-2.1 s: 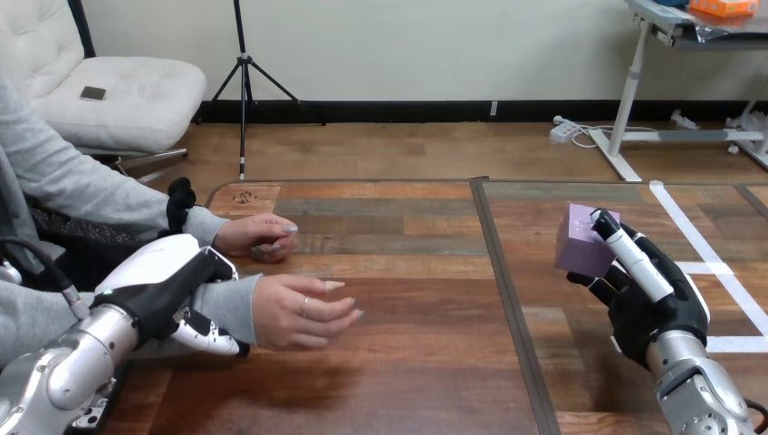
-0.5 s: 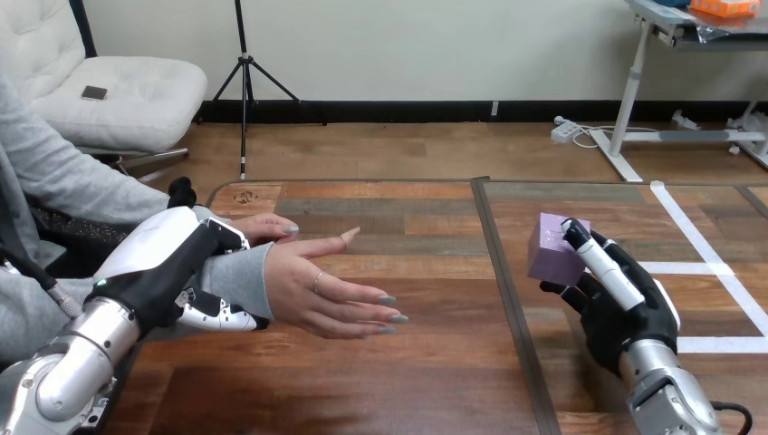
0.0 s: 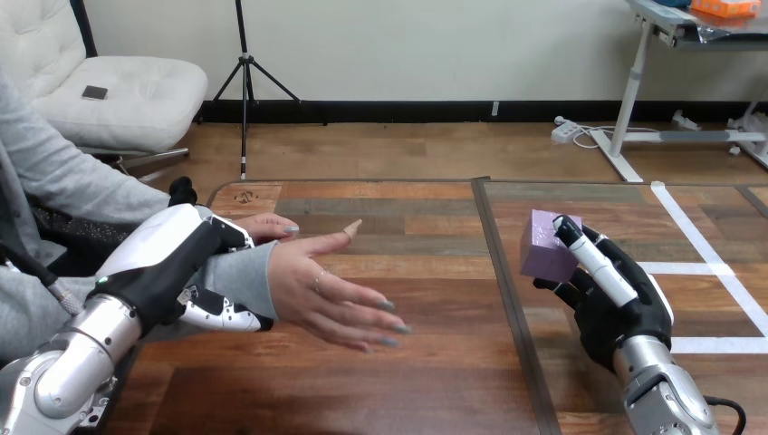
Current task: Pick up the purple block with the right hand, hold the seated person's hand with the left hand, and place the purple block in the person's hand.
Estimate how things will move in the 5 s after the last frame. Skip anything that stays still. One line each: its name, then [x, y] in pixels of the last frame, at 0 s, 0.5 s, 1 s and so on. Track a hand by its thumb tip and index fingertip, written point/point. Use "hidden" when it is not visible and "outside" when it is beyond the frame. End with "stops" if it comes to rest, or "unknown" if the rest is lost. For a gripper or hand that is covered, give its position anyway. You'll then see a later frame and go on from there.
purple block: [551, 246] [551, 247] [552, 248] [552, 248] [552, 248] [553, 245] [542, 244] [521, 248] [493, 252] [473, 260] [455, 269]
left robot hand: [269, 324]/[253, 246] [271, 328]/[258, 250] [275, 331]/[263, 251] [279, 328]/[269, 247] [281, 329]/[271, 248] stops
right robot hand: [559, 221]/[558, 242] [560, 222]/[559, 242] [560, 224]/[559, 243] [560, 223]/[559, 243] [560, 222]/[559, 243] [562, 220]/[560, 242] [552, 217]/[550, 240] [528, 224]/[527, 243] [502, 228]/[500, 246] [479, 236]/[478, 251] [457, 245]/[458, 257]
human hand on the right: [359, 222]/[391, 305] [363, 226]/[395, 311] [367, 228]/[400, 313] [372, 227]/[406, 307] [379, 237]/[413, 310] [382, 251]/[418, 305] [382, 257]/[415, 292] [380, 261]/[407, 285] [377, 244]/[413, 294] [372, 234]/[416, 304] [374, 230]/[419, 304]

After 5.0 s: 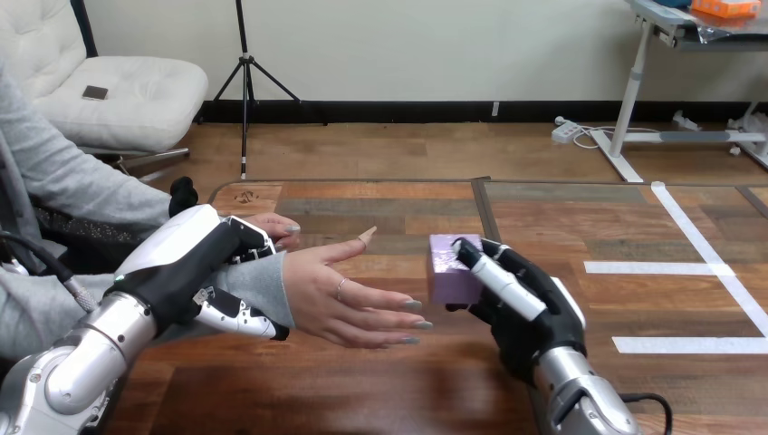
purple block: [455, 269] [440, 270] [428, 275] [417, 279] [408, 278] [399, 276] [397, 276] [391, 274] stops
left robot hand: [284, 334]/[275, 252] [288, 333]/[277, 251] [291, 332]/[280, 250] [295, 332]/[283, 250] [297, 331]/[286, 250] [299, 331]/[288, 250] [301, 332]/[289, 250] [301, 332]/[289, 250] [302, 332]/[290, 250] [300, 334]/[293, 252] [300, 329]/[297, 248]
right robot hand: [457, 245]/[458, 257] [442, 248]/[443, 256] [430, 249]/[429, 262] [422, 251]/[418, 266] [414, 253]/[409, 266] [405, 254]/[402, 266] [403, 253]/[400, 265] [397, 252]/[394, 262] stops
human hand on the right: [374, 230]/[419, 304] [377, 228]/[424, 304] [380, 228]/[427, 303] [384, 230]/[426, 307] [385, 239]/[424, 308] [384, 250]/[424, 305] [384, 249]/[420, 298] [384, 244]/[414, 296] [390, 240]/[411, 296] stops

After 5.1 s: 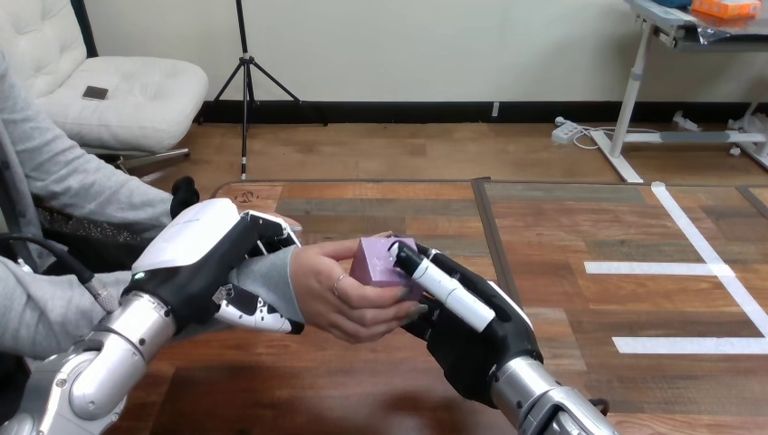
purple block: [385, 270] [391, 270] [393, 266] [396, 262] [397, 255] [395, 240] [390, 239] [369, 304] [304, 325] [289, 320] [275, 315]
left robot hand: [300, 328]/[298, 246] [302, 326]/[302, 243] [303, 325]/[304, 242] [303, 323]/[306, 242] [311, 324]/[308, 240] [317, 321]/[308, 236] [319, 305]/[305, 233] [308, 303]/[306, 243] [289, 288]/[298, 237] [262, 294]/[291, 248] [235, 299]/[285, 260]
right robot hand: [395, 249]/[391, 260] [409, 233]/[396, 260] [421, 228]/[400, 256] [433, 222]/[405, 252] [456, 216]/[415, 243] [482, 211]/[422, 236] [506, 210]/[428, 237] [541, 211]/[438, 239] [570, 215]/[460, 239] [601, 229]/[484, 240] [631, 243]/[508, 240]
human hand on the right: [391, 234]/[408, 291] [394, 232]/[413, 294] [393, 228]/[415, 291] [392, 224]/[417, 288] [391, 217]/[418, 282] [386, 208]/[415, 264] [375, 214]/[412, 265] [352, 282]/[381, 338] [289, 307]/[319, 352] [274, 307]/[307, 342] [260, 306]/[295, 332]

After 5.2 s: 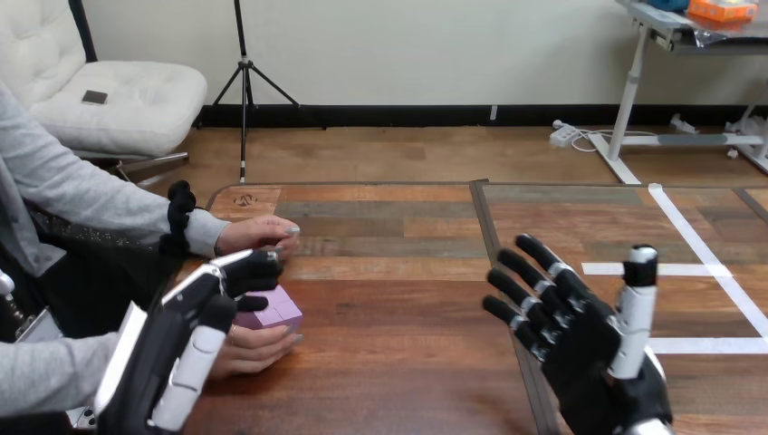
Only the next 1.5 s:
left robot hand: [224, 302]/[282, 264] [226, 301]/[289, 269] [230, 295]/[296, 267] [230, 294]/[298, 267]
right robot hand: [643, 249]/[517, 240] [652, 254]/[528, 237] [654, 250]/[533, 227] [656, 248]/[538, 222]

